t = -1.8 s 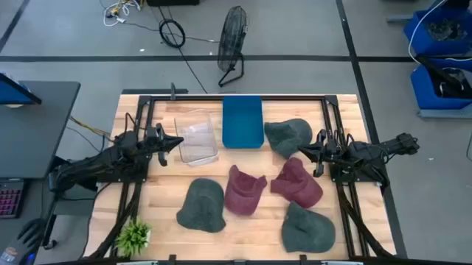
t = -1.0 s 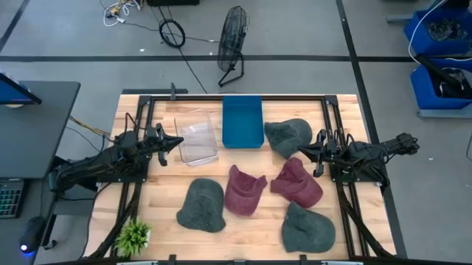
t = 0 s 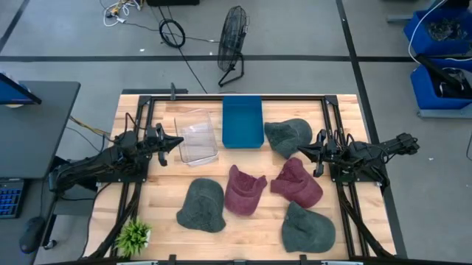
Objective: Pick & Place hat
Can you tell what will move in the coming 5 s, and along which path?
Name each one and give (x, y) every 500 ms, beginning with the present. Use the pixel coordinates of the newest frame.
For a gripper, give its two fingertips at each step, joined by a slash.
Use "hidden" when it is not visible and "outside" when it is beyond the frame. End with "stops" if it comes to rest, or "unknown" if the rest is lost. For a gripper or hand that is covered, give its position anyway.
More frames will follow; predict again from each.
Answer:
robot's left gripper: (183, 139)/(183, 139) (183, 139)/(183, 139) (183, 136)/(183, 136) (181, 134)/(181, 134) (183, 117)/(186, 124) (190, 110)/(194, 117) (190, 110)/(195, 117) (190, 105)/(194, 112) (200, 99)/(205, 105) stops
robot's right gripper: (297, 148)/(297, 147) (297, 148)/(297, 147) (297, 148)/(297, 147) (297, 148)/(297, 147) (297, 149)/(297, 148) (300, 138)/(301, 137) (303, 129)/(304, 128) (303, 125)/(306, 120) (291, 124)/(296, 120) (284, 125)/(289, 122) (289, 129)/(289, 129)

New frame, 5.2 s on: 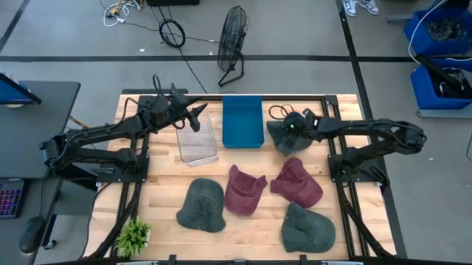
dark green cap: (289, 135) (266, 111) (241, 118) (239, 108) (250, 113) (247, 115) (240, 119) (233, 120) (232, 120) (235, 119) (244, 119)
robot's right gripper: (289, 126)/(289, 125) (256, 113)/(256, 113) (238, 117)/(238, 117) (233, 110)/(233, 110) (247, 112)/(247, 112) (241, 115)/(240, 115) (237, 115)/(236, 111) (241, 116)/(239, 110) (221, 126)/(220, 120) (225, 120)/(224, 120) (246, 122)/(246, 122)

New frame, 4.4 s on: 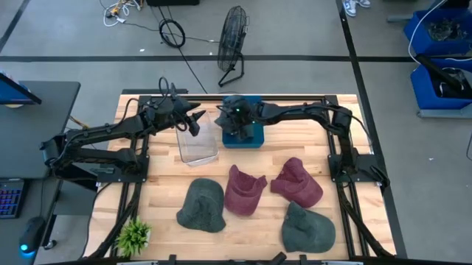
dark green cap: (234, 119) (242, 119) (251, 120) (260, 119) stops
dark green cap: (307, 230) (307, 230) (307, 230) (307, 230) (307, 230) (307, 230) (307, 230) (307, 230) (307, 231) (283, 181) (268, 131)
blue plastic bin: (243, 122) (249, 122) (255, 121) (260, 121) stops
robot's left gripper: (201, 105)/(206, 111) (201, 105)/(205, 112) (201, 105)/(205, 112) (201, 106)/(206, 112) (208, 117)/(212, 124) (212, 127)/(214, 135) stops
robot's right gripper: (224, 123)/(224, 121) (244, 119)/(244, 119) (246, 129)/(245, 128) (252, 124)/(251, 118) (274, 160)/(273, 155) (293, 193)/(296, 188) (303, 219)/(308, 215) (302, 218)/(308, 212) (301, 221)/(303, 218) (276, 194)/(276, 194) (269, 121)/(269, 121)

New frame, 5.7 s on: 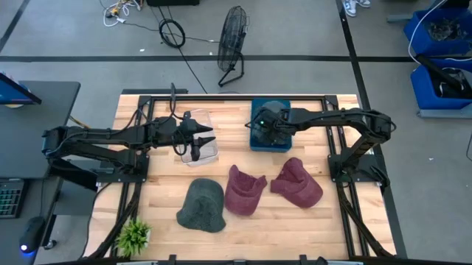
dark green cap: (202, 206) (202, 206) (202, 206) (202, 206) (202, 206) (205, 203) (213, 183) (219, 158) (223, 151) (242, 132) (261, 117)
robot's left gripper: (213, 129)/(215, 138) (213, 130)/(215, 137) (212, 132)/(213, 140) (197, 165)/(199, 174) (203, 193)/(203, 201) (202, 194)/(203, 202) (208, 177)/(208, 178) (220, 147)/(221, 147) (223, 146)/(223, 147) (219, 139)/(221, 145) (216, 137)/(218, 144)
robot's right gripper: (264, 123)/(264, 123) (261, 129)/(259, 127) (263, 126)/(260, 119) (255, 135)/(255, 126) (248, 159)/(247, 149) (243, 157)/(243, 147) (235, 159)/(235, 153) (227, 156)/(227, 144) (227, 144)/(228, 136) (236, 133)/(236, 132) (271, 114)/(271, 113)

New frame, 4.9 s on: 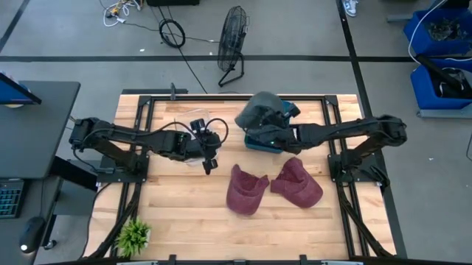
dark green cap: (260, 116) (261, 122) (262, 129) (262, 128) (263, 129) (270, 129) (272, 125) stops
maroon cap: (246, 191) (246, 191) (246, 191) (246, 191) (246, 191) (246, 191) (246, 191) (246, 191) (247, 191) (247, 191) (229, 164)
robot's left gripper: (216, 137)/(219, 144) (216, 137)/(218, 144) (217, 137)/(219, 144) (217, 137)/(219, 144) (217, 137)/(219, 144) (217, 137)/(219, 144) (218, 137)/(220, 143) (220, 149)/(222, 156) (238, 176)/(238, 183) (243, 186)/(243, 193) (237, 185)/(237, 185)
robot's right gripper: (268, 109)/(269, 109) (279, 119)/(279, 118) (268, 121)/(269, 121) (268, 122)/(271, 116) (262, 122)/(265, 117) (275, 134)/(275, 134) (270, 126)/(270, 126) (271, 129)/(273, 127) (268, 129)/(272, 124) stops

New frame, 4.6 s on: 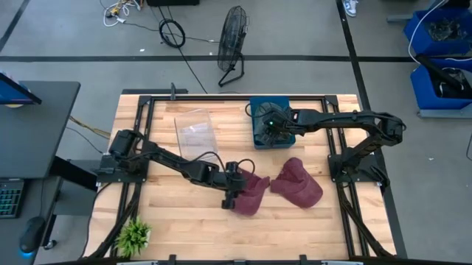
maroon cap: (247, 191) (224, 158) (201, 124) (197, 126) (193, 127) stops
robot's left gripper: (243, 187)/(243, 193) (235, 178)/(235, 178) (197, 125)/(197, 125) (193, 128)/(193, 129) (194, 124)/(194, 124) (188, 128)/(188, 128) (193, 129)/(193, 129) (194, 131)/(195, 133) (193, 127)/(194, 136) (195, 127)/(197, 136) (197, 127)/(200, 135)
robot's right gripper: (267, 129)/(271, 123) (268, 130)/(272, 124) (266, 129)/(270, 123) (263, 127)/(268, 122) (263, 127)/(267, 121) (253, 123)/(257, 118) (233, 124)/(233, 124) (232, 125)/(232, 125) (244, 143)/(245, 140) (280, 191)/(278, 184) (303, 188)/(300, 182)

